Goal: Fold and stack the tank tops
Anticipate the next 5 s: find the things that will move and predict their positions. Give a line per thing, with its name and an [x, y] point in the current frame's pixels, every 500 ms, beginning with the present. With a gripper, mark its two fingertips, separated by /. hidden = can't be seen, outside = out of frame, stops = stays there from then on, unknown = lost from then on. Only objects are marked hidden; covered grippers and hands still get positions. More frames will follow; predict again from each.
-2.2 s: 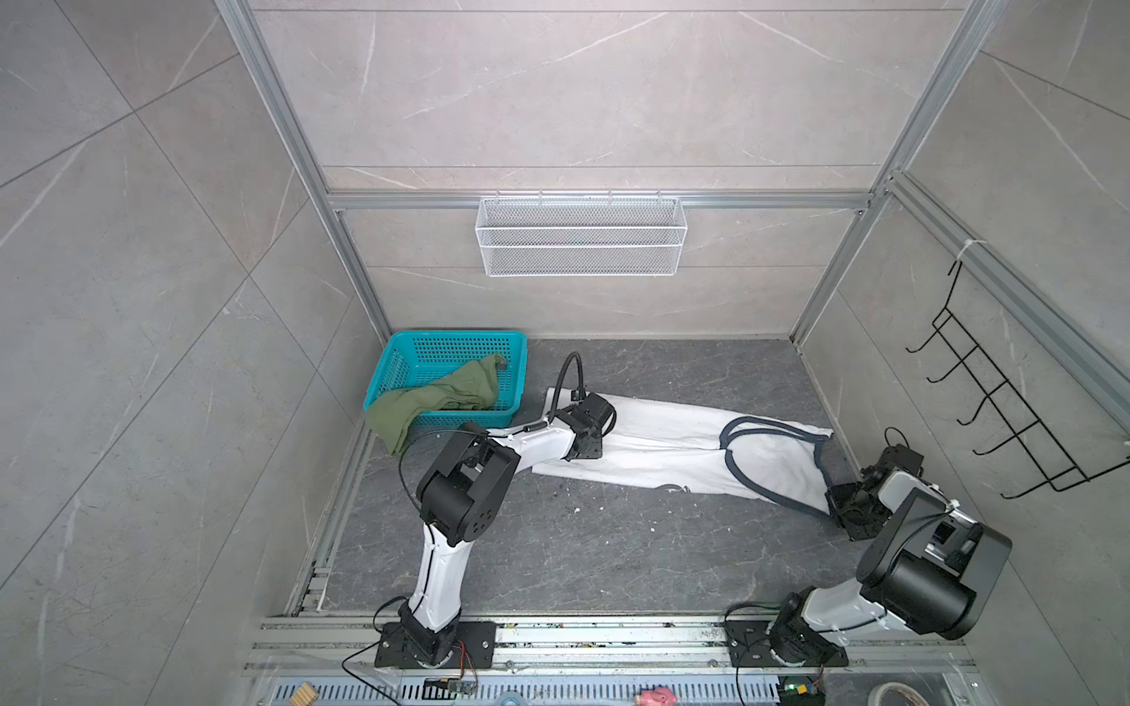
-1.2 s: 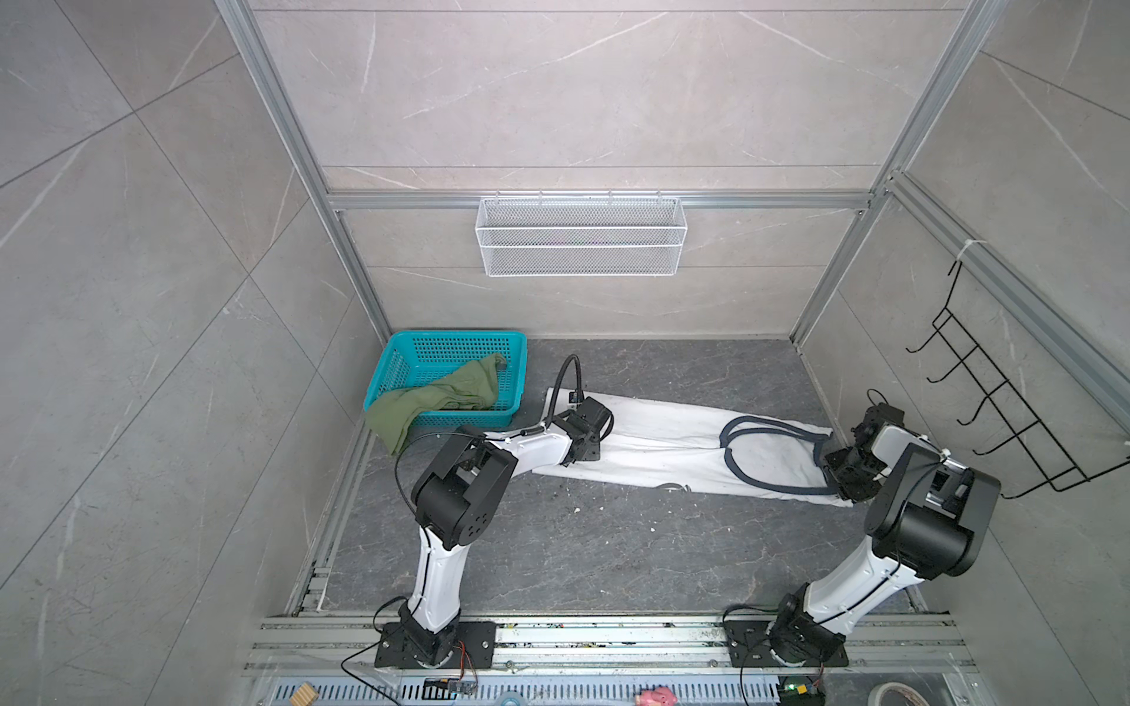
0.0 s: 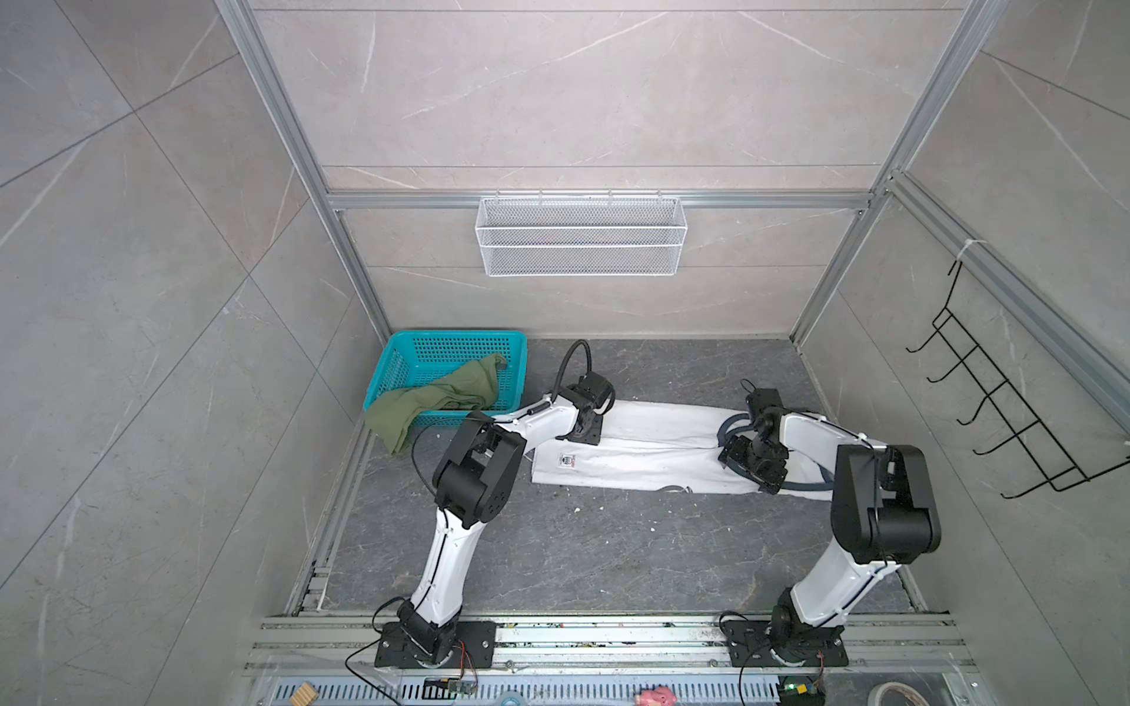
white tank top with navy trim: [671, 448] [639, 477] [628, 479] [625, 477] [625, 470] [625, 464] [623, 464] [626, 468] [632, 467] [630, 428] [630, 422]
robot's left gripper: [571, 435]/[592, 438] [569, 503]/[593, 506] [582, 546]/[610, 555] [552, 536]/[579, 541] [575, 562]/[602, 568] [552, 563]/[581, 564] [552, 579]/[580, 576] [567, 582]/[578, 581] [596, 565]/[597, 565] [594, 451]/[594, 451] [595, 410]/[595, 410]
robot's right gripper: [725, 467]/[759, 488] [699, 438]/[733, 447] [648, 408]/[683, 410] [651, 469]/[688, 472] [624, 476]/[660, 477] [671, 507]/[710, 513] [680, 576]/[708, 587] [670, 581]/[676, 584] [686, 580]/[689, 580] [680, 466]/[682, 467] [666, 423]/[669, 424]

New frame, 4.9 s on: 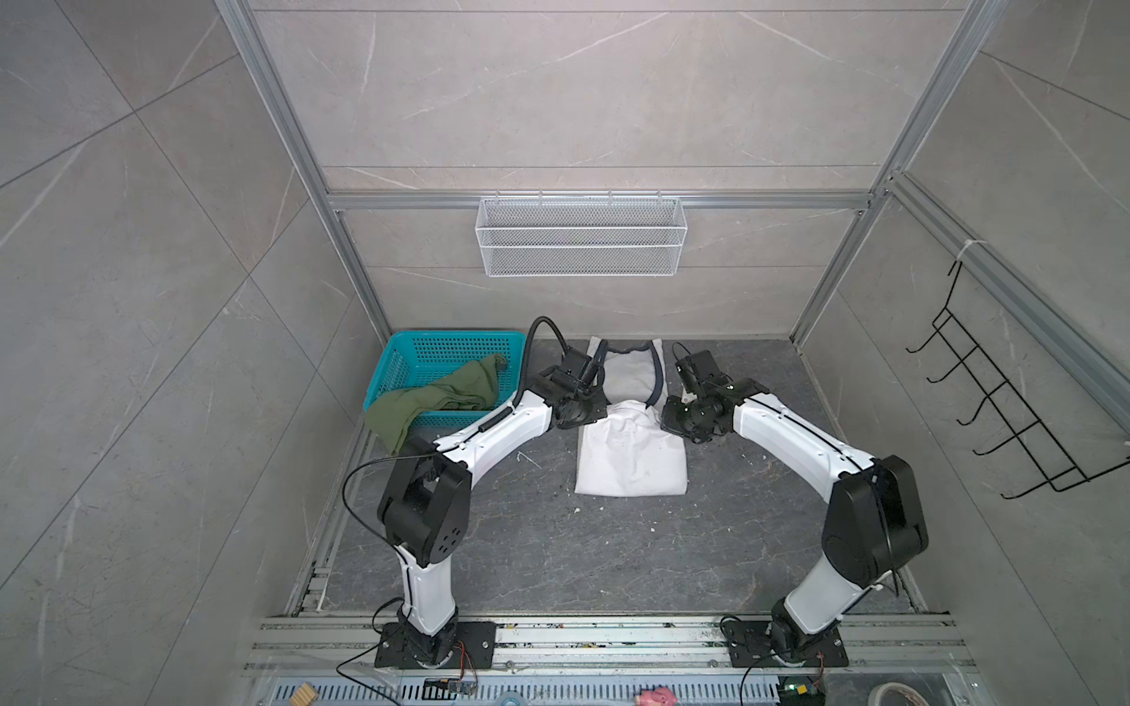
white tank top with navy trim: [630, 424] [629, 417] [627, 411] [627, 409] [627, 409] [627, 409] [634, 427] [632, 462] [620, 464] [612, 456] [611, 450]
robot's left gripper: [595, 412]/[595, 412] [596, 406]/[597, 406] [581, 405]/[596, 401] [557, 430]/[581, 424] [566, 464]/[588, 457] [573, 473]/[587, 467] [585, 483]/[586, 483] [592, 498]/[593, 498] [579, 441]/[579, 441] [573, 412]/[573, 412] [558, 401]/[579, 389]
robot's right gripper: [668, 426]/[670, 427] [662, 421]/[666, 422] [651, 409]/[678, 418] [666, 451]/[694, 463] [662, 468]/[683, 479] [662, 470]/[673, 477] [677, 493]/[679, 494] [703, 501]/[706, 502] [676, 456]/[679, 457] [660, 425]/[666, 428] [658, 410]/[682, 422]

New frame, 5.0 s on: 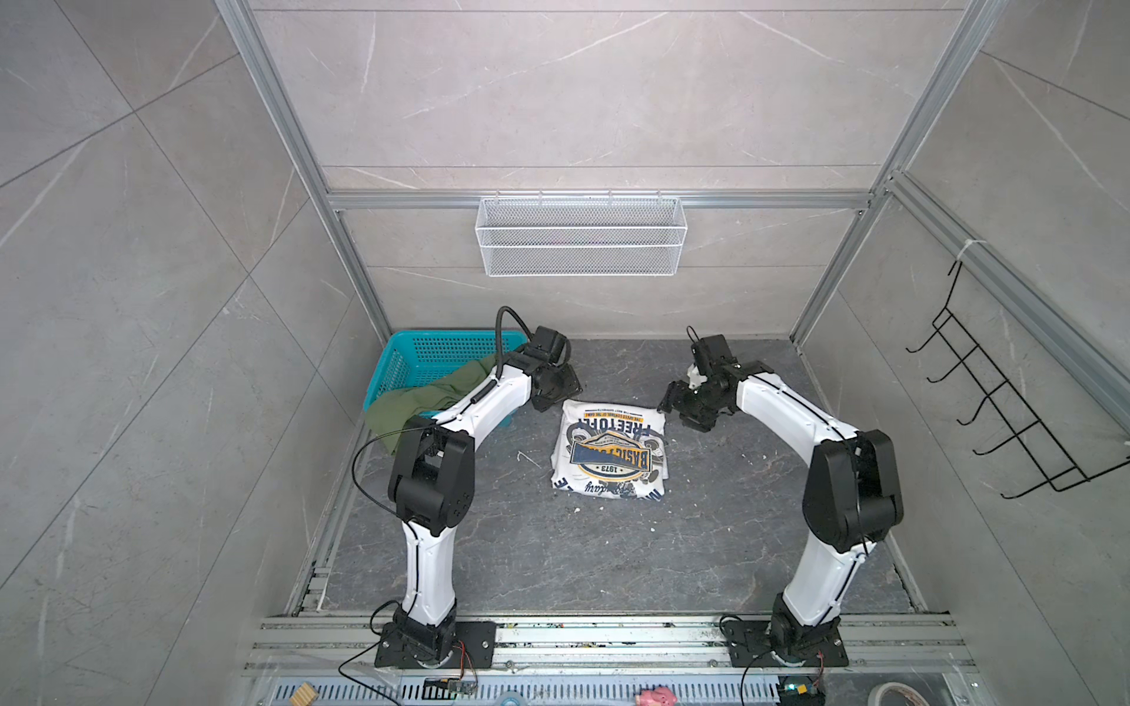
white tank top with navy trim: [611, 450] [611, 450] [611, 450] [611, 447] [607, 439] [607, 439] [610, 437] [635, 418] [698, 386] stops
robot's left gripper: [558, 401]/[579, 389] [557, 413]/[577, 407] [567, 409]/[583, 404] [573, 398]/[574, 398] [569, 399]/[573, 398] [547, 389]/[571, 383] [493, 444]/[528, 433] [471, 454]/[508, 441] [466, 453]/[503, 439] [448, 415]/[485, 397] [425, 380]/[458, 367]
robot's right gripper: [658, 410]/[682, 422] [650, 423]/[673, 432] [646, 411]/[660, 416] [653, 403]/[655, 403] [656, 409]/[658, 410] [655, 401]/[686, 408] [590, 467]/[631, 461] [627, 446]/[666, 441] [699, 414]/[737, 406] [704, 395]/[747, 394] [697, 429]/[736, 442]

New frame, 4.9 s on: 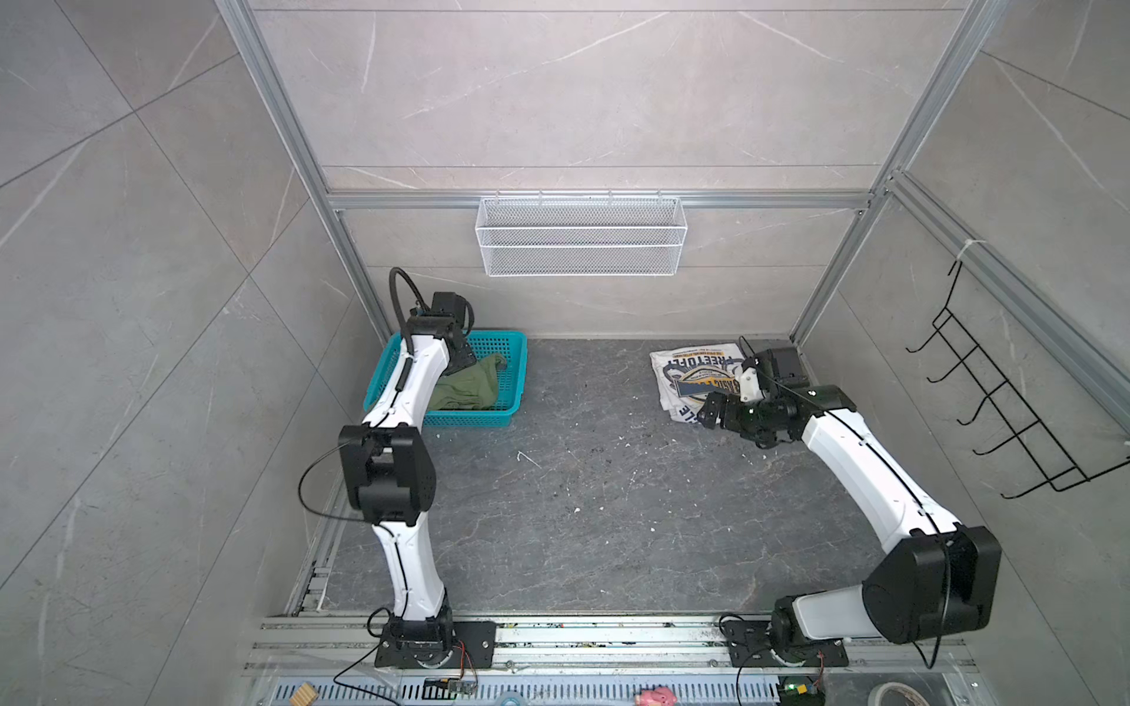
green tank top: [441, 392] [444, 391] [446, 389] [468, 363] [562, 395] [577, 468] [576, 484] stops
robot's left gripper: [423, 378]/[457, 362] [429, 398]/[451, 390] [438, 390]/[439, 390] [448, 289]/[449, 289] [537, 271]/[537, 271] [502, 465]/[538, 462] [562, 480]/[592, 484] [577, 483]/[597, 486] [586, 485]/[587, 486] [574, 450]/[575, 451] [538, 433]/[539, 433]
robot's right gripper: [699, 417]/[739, 429] [697, 441]/[736, 456] [698, 450]/[737, 466] [701, 446]/[740, 463] [707, 442]/[745, 459] [699, 449]/[737, 467] [669, 466]/[705, 483] [669, 474]/[705, 491] [665, 479]/[697, 493] [663, 458]/[679, 464] [690, 444]/[691, 444]

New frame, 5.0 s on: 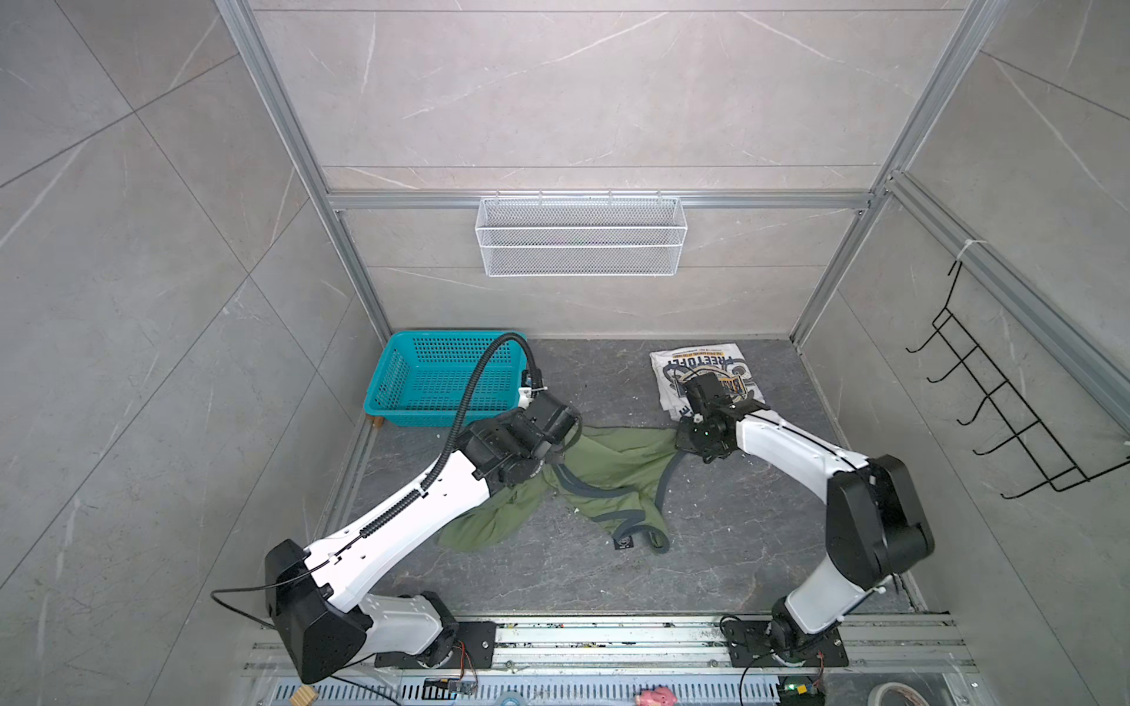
white tank top with navy trim: [706, 383] [706, 383] [706, 383] [706, 383] [706, 383] [706, 383] [706, 383] [706, 383] [717, 377] [746, 368] [744, 369]
green tank top: [581, 482] [621, 408] [629, 462] [623, 462] [623, 462] [623, 462] [613, 462] [595, 455] [613, 448] [645, 431] [623, 425]
robot's left gripper: [538, 433]/[539, 433] [473, 359]/[474, 359] [490, 495]/[490, 495] [462, 482]/[463, 482] [459, 495]/[460, 495] [459, 493]/[460, 493] [469, 489]/[470, 489] [472, 480]/[473, 480] [514, 484]/[515, 484] [558, 463]/[559, 463] [508, 421]/[509, 421]
robot's right gripper: [690, 444]/[691, 444] [786, 370]/[787, 371] [708, 507]/[740, 516] [740, 491]/[771, 508] [750, 503]/[771, 521] [753, 492]/[765, 501] [721, 452]/[722, 453] [636, 415]/[638, 415] [673, 412]/[674, 412] [707, 403]/[708, 403] [745, 373]/[747, 374]

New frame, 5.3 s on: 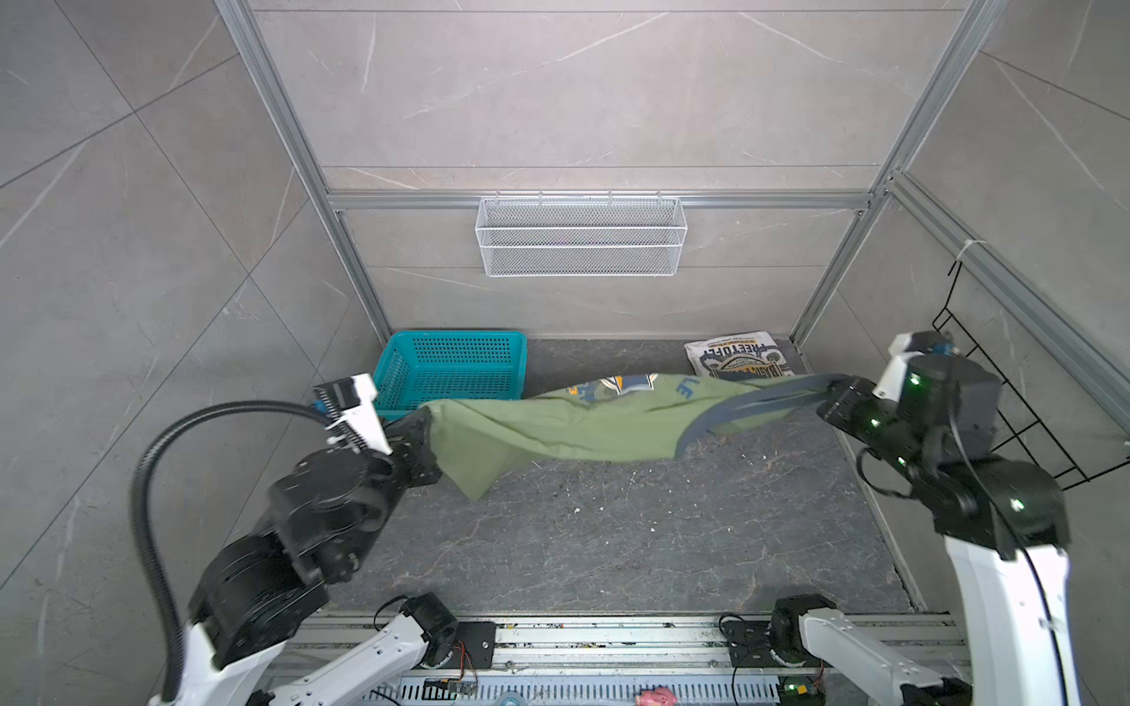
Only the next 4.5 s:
green tank top: [609, 422] [634, 517] [632, 548] [629, 540] [629, 540] [629, 540] [628, 543] [626, 553] stops
robot's left gripper: [432, 409]/[433, 409] [349, 410]/[350, 409] [498, 440]/[506, 440] [485, 444]/[517, 439] [476, 460]/[499, 450] [473, 454]/[495, 443] [477, 449]/[497, 439] [490, 471]/[510, 461] [540, 426]/[563, 425] [546, 435]/[557, 435]
robot's right gripper: [831, 385]/[833, 386] [966, 429]/[968, 430] [770, 459]/[785, 466] [716, 454]/[745, 463] [669, 486]/[684, 492] [666, 473]/[668, 474] [679, 442]/[681, 442] [705, 520]/[706, 520] [714, 534]/[715, 535] [712, 531]/[713, 532]

